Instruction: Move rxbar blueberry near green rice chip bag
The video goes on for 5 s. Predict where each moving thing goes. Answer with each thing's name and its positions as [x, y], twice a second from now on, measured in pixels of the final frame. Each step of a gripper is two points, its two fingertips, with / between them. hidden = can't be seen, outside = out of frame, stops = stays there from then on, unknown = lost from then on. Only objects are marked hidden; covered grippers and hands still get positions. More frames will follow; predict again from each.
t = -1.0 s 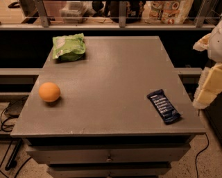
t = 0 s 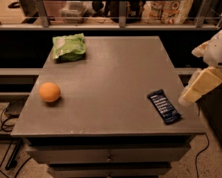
dark blue rxbar blueberry: [164, 106] [164, 106] [164, 106] [164, 106] [164, 106] [164, 106] [164, 106] [164, 107] [164, 110] [159, 105] [149, 92]
robot gripper: [182, 102]/[193, 52] [170, 101]/[186, 56] [167, 100]/[184, 57] [159, 106]/[178, 66] [150, 112]/[172, 75] [150, 118]/[174, 83] [150, 119]/[172, 87] [151, 117]/[169, 91] [153, 111]/[159, 101] [148, 106]/[154, 96] [139, 92]/[144, 83]

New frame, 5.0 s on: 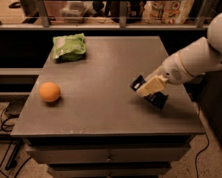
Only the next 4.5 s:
dark blue rxbar blueberry: [149, 92] [141, 73] [131, 70] [117, 65] [104, 61] [95, 57] [95, 53] [94, 50] [92, 48] [94, 49]
robot gripper: [139, 92]/[144, 83] [131, 72]/[136, 63] [122, 69]/[127, 60] [109, 63]/[114, 56] [95, 58]/[100, 52] [86, 54]/[91, 49] [86, 50]/[91, 44] [86, 45]/[90, 40] [84, 43]/[89, 39] [82, 43]/[87, 39]

